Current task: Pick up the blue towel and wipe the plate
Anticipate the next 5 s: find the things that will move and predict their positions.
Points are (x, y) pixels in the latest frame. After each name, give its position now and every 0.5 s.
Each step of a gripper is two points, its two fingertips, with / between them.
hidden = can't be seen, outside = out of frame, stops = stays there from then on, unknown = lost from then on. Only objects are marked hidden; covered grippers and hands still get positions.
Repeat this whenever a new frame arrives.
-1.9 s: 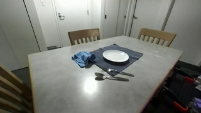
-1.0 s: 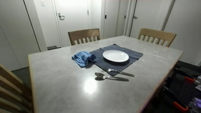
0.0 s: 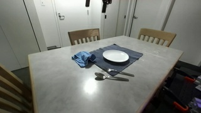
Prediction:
gripper: (103, 12)/(88, 7) (99, 23)/(85, 20) (89, 29)/(75, 26) (90, 41)/(78, 41) (87, 45)/(76, 46) (89, 49)/(77, 51) (90, 51)/(79, 52) (91, 52)/(80, 54) (91, 52)/(80, 54) (91, 53)/(80, 55) (91, 55)/(81, 57)

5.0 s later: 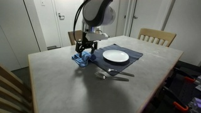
blue towel: (84, 59) (83, 59) (82, 59) (83, 52) (89, 42) (96, 37) (101, 40) (101, 50) (105, 55) (112, 56) (114, 55)
gripper: (91, 55)/(81, 57) (90, 56)/(82, 58) (86, 57)/(85, 57) (86, 51)/(85, 51) (91, 37)/(90, 37) (99, 34)/(98, 34) (107, 38)/(106, 37) (104, 48)/(103, 48) (109, 54)/(108, 53) (116, 58)/(116, 58) (119, 55)/(119, 55)

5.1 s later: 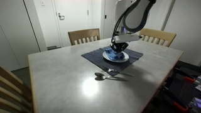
blue towel: (115, 55) (110, 57) (114, 57) (114, 55) (112, 56) (106, 56) (96, 53) (85, 50) (82, 54) (83, 58) (83, 59)
gripper: (119, 55)/(118, 55) (109, 58)/(108, 58) (119, 59)/(118, 59) (119, 55)/(118, 55) (112, 58)/(111, 58) (120, 57)/(119, 57) (107, 46)/(106, 46) (89, 43)/(89, 43) (86, 52)/(85, 52) (88, 56)/(86, 56) (90, 41)/(82, 42)

